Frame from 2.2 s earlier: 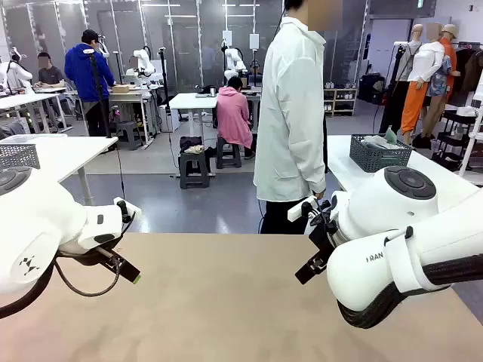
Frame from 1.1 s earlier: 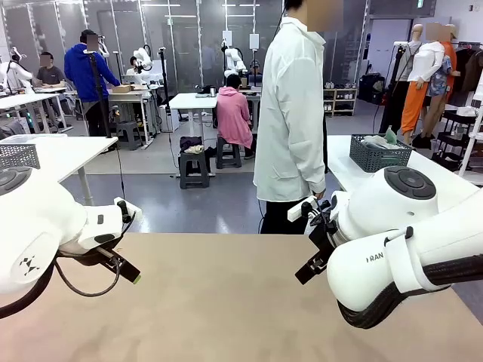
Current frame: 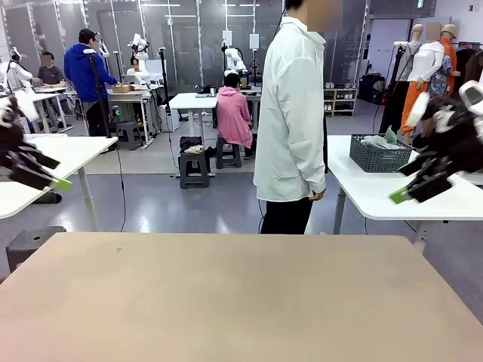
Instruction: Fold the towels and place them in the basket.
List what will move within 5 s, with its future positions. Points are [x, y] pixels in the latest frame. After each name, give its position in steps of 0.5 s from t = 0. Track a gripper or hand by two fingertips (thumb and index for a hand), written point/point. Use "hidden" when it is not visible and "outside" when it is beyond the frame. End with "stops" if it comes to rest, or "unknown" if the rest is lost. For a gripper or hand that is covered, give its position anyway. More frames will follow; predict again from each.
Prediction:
dark gray plastic basket: [380, 154] [380, 154] [380, 154] [380, 154] [380, 154] [380, 154] [380, 154] [380, 154] [378, 154] [350, 144] [374, 114]
blue-gray towel with loop: [378, 144] [378, 144] [378, 144] [378, 144] [378, 144] [378, 144] [378, 144] [378, 144] [377, 144] [349, 136] [362, 114]
green towel: [386, 146] [386, 146] [386, 146] [386, 146] [386, 146] [386, 146] [386, 146] [386, 146] [384, 146] [357, 137] [369, 115]
hand on the left: [322, 196]/[315, 200] [322, 196]/[315, 200] [321, 196]/[314, 199] [319, 193]/[312, 197] [316, 190]/[308, 194] [319, 190]/[311, 194] [332, 195]/[325, 199] [388, 151]/[384, 162] [389, 149]/[389, 157] [365, 140]/[361, 148] [382, 107]/[383, 113]
robot's left gripper: [70, 189]/[61, 169] [44, 172]/[40, 150] [45, 172]/[41, 150] [32, 152]/[28, 130] outside outside outside outside outside outside outside
robot's right gripper: [400, 176]/[390, 199] [417, 167]/[416, 191] [421, 166]/[419, 190] [435, 154]/[433, 177] [473, 109]/[480, 133] outside outside outside outside outside outside

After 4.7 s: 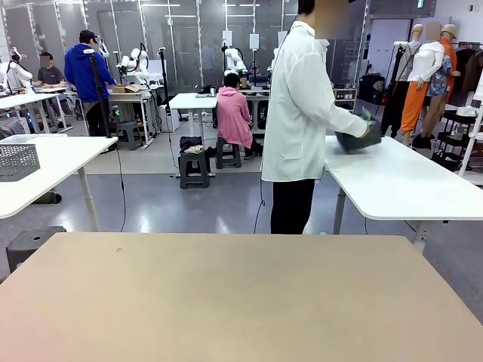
dark gray plastic basket: [357, 133] [386, 102] [385, 96] [386, 88] [379, 107] [375, 141] [402, 155] [428, 168] [454, 182] stops
blue-gray towel with loop: [354, 124] [368, 107] [365, 137] [338, 136] [335, 139] [335, 139] hidden hidden hidden hidden [331, 147]
green towel: [361, 125] [374, 109] [366, 122] [349, 139] stops
second green towel: hidden hidden [368, 119] [357, 134] [355, 135] hidden hidden hidden [355, 135] stops
hand on the left: [369, 126]/[367, 134] [390, 94]/[394, 100] [391, 90]/[396, 94] [392, 83]/[397, 88] [386, 97]/[391, 102] [388, 130]/[391, 139] [365, 152]/[365, 160] [342, 174]/[339, 182] [318, 196]/[312, 204] [328, 190]/[322, 198] [337, 184]/[331, 192]
hand on the right: outside outside [361, 89]/[365, 87] [368, 87]/[366, 82] [365, 94]/[366, 96] outside outside outside [383, 153]/[392, 148] [366, 145]/[373, 141] [349, 137]/[354, 133]

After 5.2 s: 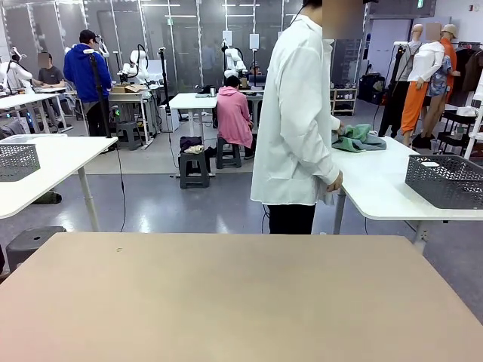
blue-gray towel with loop: [331, 147] [334, 150] [337, 154] [339, 155] [349, 149] [382, 127] [382, 151] [358, 165] stops
hand on the left: [341, 182]/[334, 189] [349, 154]/[348, 162] [357, 126]/[361, 135] [365, 125]/[367, 135] [378, 118]/[379, 130] [399, 102]/[401, 114] [377, 141]/[377, 151] [350, 159]/[347, 169] [356, 166]/[353, 174] [370, 169]/[368, 176] [384, 172]/[384, 178]
hand on the right: [342, 134]/[346, 130] [340, 126]/[347, 123] [339, 119]/[347, 116] [342, 117]/[350, 115] [352, 110]/[358, 109] [374, 96]/[377, 92] [355, 124]/[358, 124] outside outside outside outside

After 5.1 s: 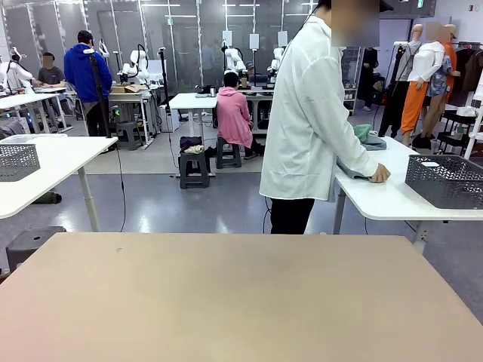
blue-gray towel with loop: [358, 167] [361, 167] [360, 164] [303, 192] [257, 196] [241, 244] [230, 304] [221, 301] [220, 295] stops
hand on the left: [387, 173]/[387, 179] [373, 162]/[371, 169] [353, 153]/[348, 160] [288, 174]/[285, 181] [231, 170]/[229, 176] [205, 197]/[201, 203] [185, 233]/[178, 241] [180, 244]/[177, 255] [187, 233]/[184, 241] [212, 224]/[208, 229] [225, 231]/[221, 237]
hand on the right: outside outside [361, 146]/[368, 145] [318, 165]/[324, 167] [283, 168]/[284, 176] [286, 202]/[286, 213] [297, 245]/[297, 258] [281, 253]/[285, 263] [285, 237]/[293, 246] [297, 219]/[309, 228] outside

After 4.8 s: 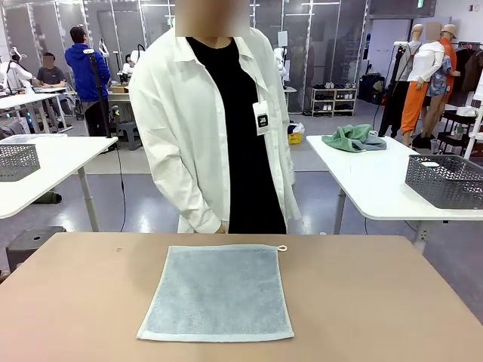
green towel: [347, 140] [347, 140] [347, 140] hidden hidden hidden hidden [349, 145] [350, 154] [358, 149] [373, 154]
hand on the left: [225, 231]/[221, 237] outside [300, 203]/[294, 209] [310, 195]/[303, 201] [318, 186]/[312, 191] outside outside [371, 114]/[371, 123] [374, 123]/[371, 135] [389, 121]/[386, 133] [380, 144]/[377, 154]
hand on the right: outside outside [337, 143]/[342, 140] outside outside outside outside [339, 117]/[346, 115] outside [360, 109]/[365, 109] outside
robot's left gripper: outside outside [42, 132]/[72, 113] [75, 230]/[103, 206] [74, 247]/[98, 220] [76, 246]/[100, 219] [107, 275]/[121, 242] [123, 338]/[136, 300] [136, 358]/[147, 319] [139, 360]/[152, 321] [138, 360]/[151, 321]
robot's right gripper: outside outside [372, 103]/[392, 125] [318, 202]/[327, 233] [317, 215]/[324, 247] [317, 215]/[325, 247] [302, 236]/[306, 274] [295, 278]/[296, 319] [286, 311]/[287, 353] [286, 318]/[287, 359] [287, 319]/[288, 360]

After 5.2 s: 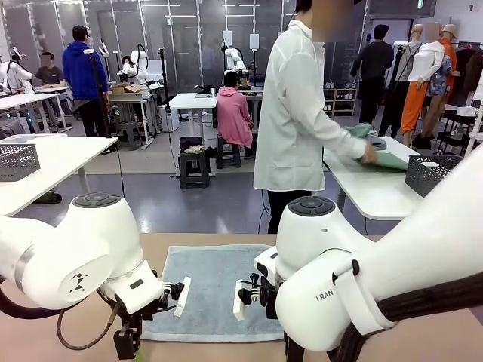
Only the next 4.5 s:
green towel: [380, 157] [358, 165] [361, 163] [363, 163] [364, 164] [365, 164] [365, 164] [365, 163] [362, 156] [367, 162]
hand on the left: [376, 153]/[374, 162] [349, 161]/[346, 170] [371, 155]/[368, 163] [386, 154]/[383, 162] [390, 160]/[387, 167] [396, 165]/[391, 172] [395, 167]/[393, 175] [355, 157]/[352, 164] [345, 157]/[341, 166] [345, 158]/[340, 167]
hand on the right: outside outside outside outside outside outside outside [349, 152]/[354, 152] [352, 138]/[358, 139] [371, 154]/[377, 151]
robot's left gripper: [137, 360]/[150, 321] outside/[149, 324] [138, 359]/[148, 324] [139, 353]/[148, 324] [142, 349]/[149, 324] [140, 347]/[146, 329] [138, 345]/[144, 329] [140, 340]/[142, 334] [141, 335]/[141, 334] [141, 335]/[142, 334]
robot's right gripper: [287, 325]/outside [283, 326]/outside [283, 324]/[284, 359] [281, 327]/[282, 357] [280, 329]/[281, 354] [280, 330]/[281, 349] [280, 331]/[281, 349] [281, 338]/[281, 342] stops

